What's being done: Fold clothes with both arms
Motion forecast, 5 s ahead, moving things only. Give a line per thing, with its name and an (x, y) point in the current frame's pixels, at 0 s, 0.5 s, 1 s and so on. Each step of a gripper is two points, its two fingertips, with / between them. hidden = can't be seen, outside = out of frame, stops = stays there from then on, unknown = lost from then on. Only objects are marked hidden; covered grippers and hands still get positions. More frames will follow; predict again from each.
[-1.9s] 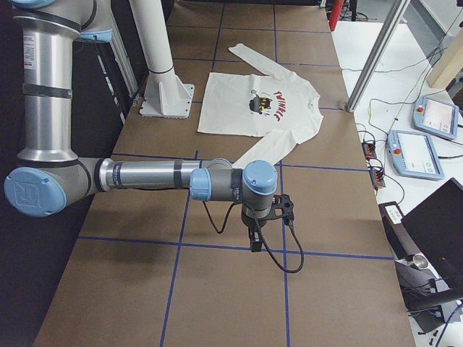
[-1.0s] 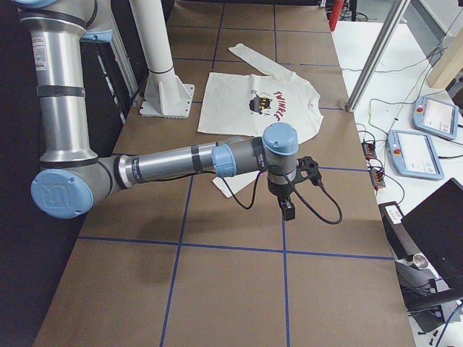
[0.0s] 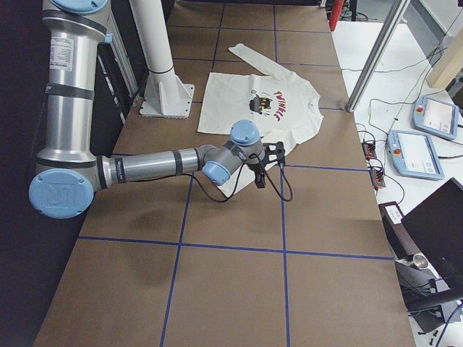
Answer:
robot's right gripper: (262, 165)/(263, 185) (239, 178)/(238, 192) (231, 184)/(231, 197) (230, 188)/(229, 199) (229, 191)/(229, 200) (230, 193)/(230, 193) (238, 169)/(238, 169) (271, 123)/(271, 123) (292, 72)/(292, 72) (282, 64)/(282, 64) (276, 65)/(277, 65)

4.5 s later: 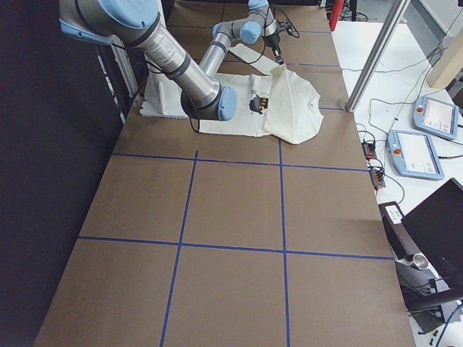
robot's left gripper: outside outside outside outside/(282, 5) (278, 17)/(272, 23) (262, 29)/(257, 36) (248, 39)/(241, 45) (241, 43)/(233, 49) (238, 46)/(230, 51) (236, 49)/(230, 53) (233, 50)/(232, 51)
robot's right gripper: (282, 64)/(282, 64) (276, 65)/(277, 65) (280, 58)/(280, 65) (291, 61)/(291, 71) (295, 90)/(299, 102) (279, 127)/(287, 142) (253, 155)/(261, 172) (242, 161)/(250, 180) stops

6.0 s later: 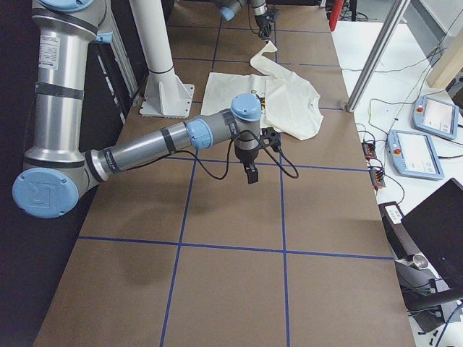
robot's left gripper: (269, 45)/(269, 45) (293, 49)/(293, 50) (289, 69)/(289, 69) (280, 94)/(280, 94) (280, 103)/(280, 104) (278, 100)/(275, 108) (286, 73)/(281, 81) (300, 41)/(293, 49) (304, 26)/(295, 34) stops
robot's right gripper: (243, 163)/(251, 182) (245, 163)/(252, 183) (245, 163)/(253, 183) (246, 164)/(253, 183) (246, 164)/(253, 184) (250, 160)/(258, 179) (270, 137)/(279, 155) (275, 107)/(282, 121) (274, 101)/(279, 112) (271, 108)/(277, 115) (270, 116)/(276, 122)

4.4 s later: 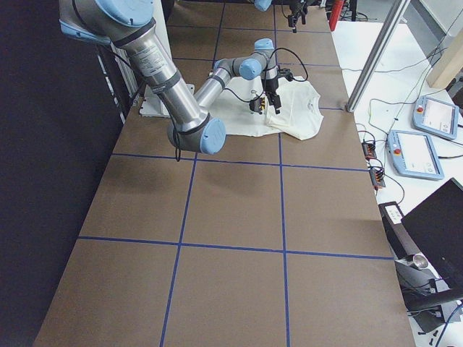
robot's left gripper: (303, 26)/(295, 34) (303, 26)/(294, 34) (303, 26)/(294, 34) (302, 27)/(294, 35) (302, 27)/(294, 34) (281, 30)/(276, 37) (256, 41)/(253, 46) (231, 57)/(231, 62) (219, 67)/(219, 70) (217, 70)/(217, 73) (213, 72)/(213, 75)
robot's right gripper: (271, 106)/(277, 114) (270, 114)/(277, 120) (271, 120)/(278, 126) (276, 127)/(283, 133) (278, 133)/(286, 140) (267, 110)/(271, 122) (240, 102)/(238, 117) (217, 102)/(212, 118) stops

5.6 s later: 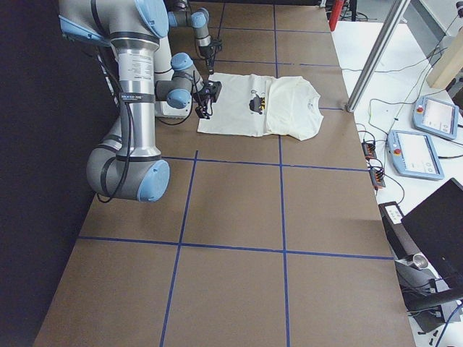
cream long-sleeve printed shirt: (260, 106) (260, 106) (260, 106) (260, 106) (260, 106) (260, 106) (260, 106) (260, 106) (261, 105) (261, 104) (251, 98)
robot's left gripper: (212, 74)/(212, 75) (210, 75)/(210, 75) (210, 74)/(210, 74) (211, 72)/(211, 73) (211, 73)/(211, 73) (211, 73)/(211, 73) (211, 73)/(211, 73) (211, 73)/(211, 73) (212, 72)/(212, 73) (211, 70)/(211, 70) (206, 45)/(206, 45)
robot's right gripper: (215, 103)/(209, 118) (215, 104)/(209, 119) (214, 105)/(209, 120) (211, 118)/(205, 128) (207, 125)/(202, 134) (204, 126)/(199, 136) (203, 128)/(199, 136) (202, 128)/(198, 136) (200, 130)/(198, 134) (201, 127)/(201, 127) (196, 99)/(196, 99)

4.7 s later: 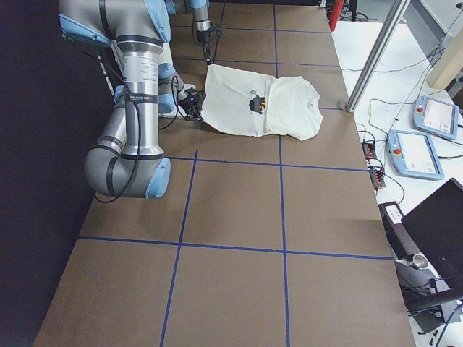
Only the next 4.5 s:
cream long-sleeve printed shirt: (261, 103) (247, 96) (251, 98) (258, 101) (264, 104) stops
robot's left gripper: (210, 65)/(210, 66) (206, 36)/(206, 36) (221, 32)/(221, 32) (257, 33)/(257, 33) (278, 50)/(278, 50) (288, 65)/(288, 65) (286, 70)/(285, 71) (279, 63)/(276, 70) (252, 66)/(249, 72) (244, 72)/(241, 77)
robot's right gripper: (202, 121)/(202, 121) (193, 93)/(193, 93) (208, 88)/(208, 88) (246, 96)/(246, 96) (273, 115)/(273, 115) (283, 128)/(283, 128) (282, 133)/(282, 134) (285, 122)/(284, 132) (286, 118)/(286, 132) (287, 117)/(287, 131)

